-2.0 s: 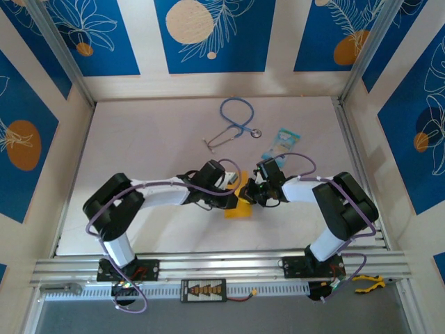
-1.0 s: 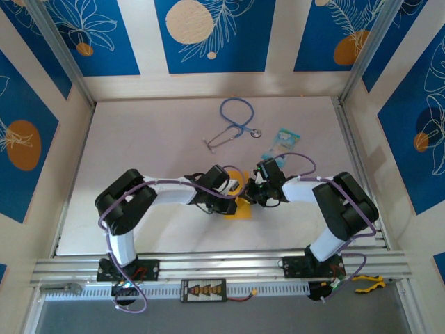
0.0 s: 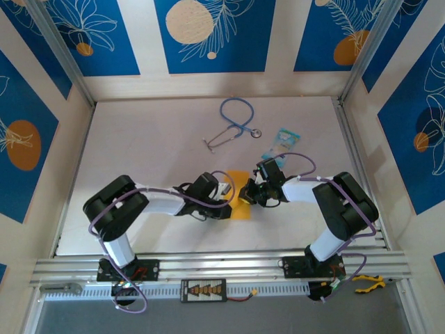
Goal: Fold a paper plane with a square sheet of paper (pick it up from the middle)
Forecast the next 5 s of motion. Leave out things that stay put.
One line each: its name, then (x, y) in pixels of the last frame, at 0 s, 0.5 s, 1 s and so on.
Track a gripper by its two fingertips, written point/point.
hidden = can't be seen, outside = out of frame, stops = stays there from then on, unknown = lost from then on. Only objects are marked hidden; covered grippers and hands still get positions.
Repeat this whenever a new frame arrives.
robot's left gripper: (231, 215)/(231, 215) (225, 219)/(226, 219) (235, 205)/(235, 205) (231, 212)/(231, 212) (230, 212)/(230, 212) (231, 212)/(231, 212) (231, 212)/(231, 212) (231, 212)/(231, 212) (231, 211)/(231, 211) (240, 202)/(240, 202) (237, 207)/(237, 207)
robot's right gripper: (241, 197)/(241, 197) (241, 197)/(241, 197) (241, 197)/(241, 197) (241, 198)/(242, 198) (235, 196)/(235, 197) (238, 203)/(238, 203) (245, 198)/(245, 198) (254, 192)/(254, 192) (245, 199)/(245, 199) stops

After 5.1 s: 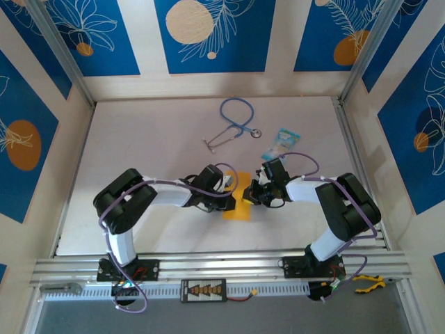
robot's left gripper: (235, 208)/(235, 208) (222, 218)/(222, 218) (228, 208)/(228, 208) (229, 211)/(229, 211) (229, 211)/(229, 211) (230, 210)/(231, 210) (228, 208)/(229, 208) (229, 200)/(229, 200) stops
robot's right gripper: (244, 198)/(244, 198) (244, 198)/(245, 198) (244, 198)/(244, 198) (244, 198)/(244, 198) (236, 205)/(237, 205) (252, 194)/(252, 194) (256, 192)/(257, 193) (251, 208)/(254, 211) (247, 211)/(252, 215) (245, 213)/(250, 216) (238, 203)/(245, 208)

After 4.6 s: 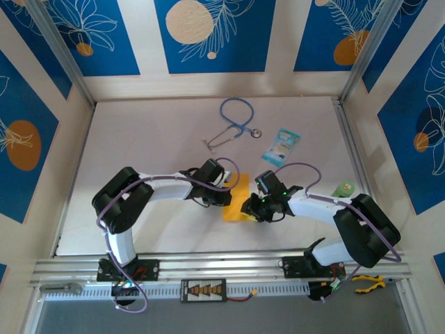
orange folded paper: (236, 198) (236, 197) (236, 197) (236, 198) (238, 196) (237, 195) (232, 194) (227, 193) (224, 193) stops
robot's left gripper: (229, 202)/(229, 202) (229, 202)/(229, 202) (229, 202)/(229, 202) (229, 203)/(229, 203) (224, 205)/(226, 205) (204, 188)/(211, 189) (176, 187)/(186, 185) (149, 189)/(160, 186) (149, 193)/(161, 190) (177, 194)/(187, 193) (200, 200)/(210, 199)
robot's right gripper: (244, 212)/(249, 215) (238, 201)/(245, 206) (241, 195)/(247, 199) (241, 193)/(245, 196) (244, 194)/(244, 194) (253, 180)/(253, 180) (267, 172)/(268, 172) (229, 182)/(229, 182) (208, 191)/(219, 188) (240, 193)/(241, 193) (234, 194)/(234, 194)

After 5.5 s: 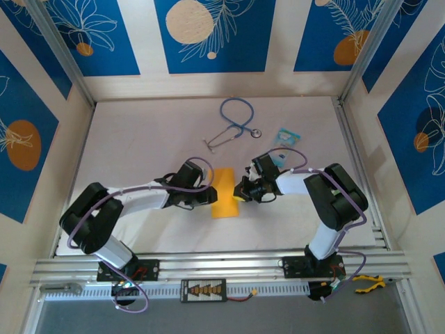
robot's right gripper: (234, 196)/(234, 196) (234, 196)/(234, 196) (234, 196)/(234, 196) (234, 196)/(235, 196) (235, 196)/(235, 196) (235, 196)/(235, 196) (235, 196)/(235, 196) (235, 196)/(235, 196) (235, 196)/(235, 196) (236, 189)/(243, 193) (246, 179)/(256, 181)

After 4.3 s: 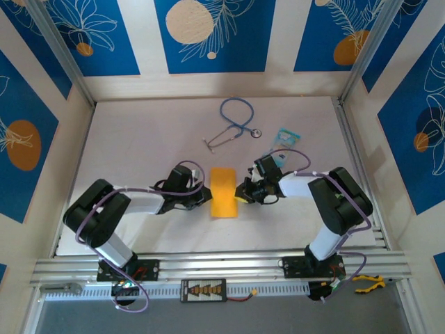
robot's right gripper: (236, 196)/(238, 197) (242, 182)/(251, 185) (251, 181)/(262, 182) (245, 189)/(256, 187) (235, 206)/(244, 196) (227, 223)/(234, 207) (217, 219)/(224, 204) (212, 219)/(219, 204) (212, 212)/(217, 203) (213, 210)/(216, 205) (214, 209)/(215, 206)

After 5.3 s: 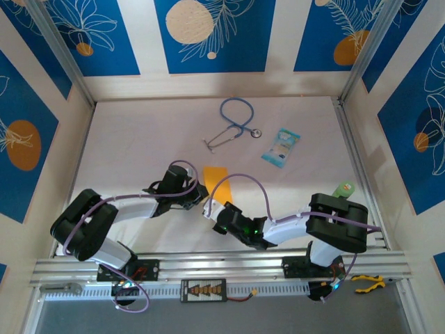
robot's left gripper: (208, 194)/(208, 194) (195, 192)/(202, 186) (200, 178)/(206, 175) (213, 183)/(215, 182) (214, 187)/(215, 187) stops
robot's right gripper: (215, 208)/(215, 207) (219, 205)/(219, 204) (220, 209)/(220, 209) (216, 212)/(216, 212) (218, 209)/(218, 209) (224, 204)/(224, 204) (227, 204)/(227, 204) stops

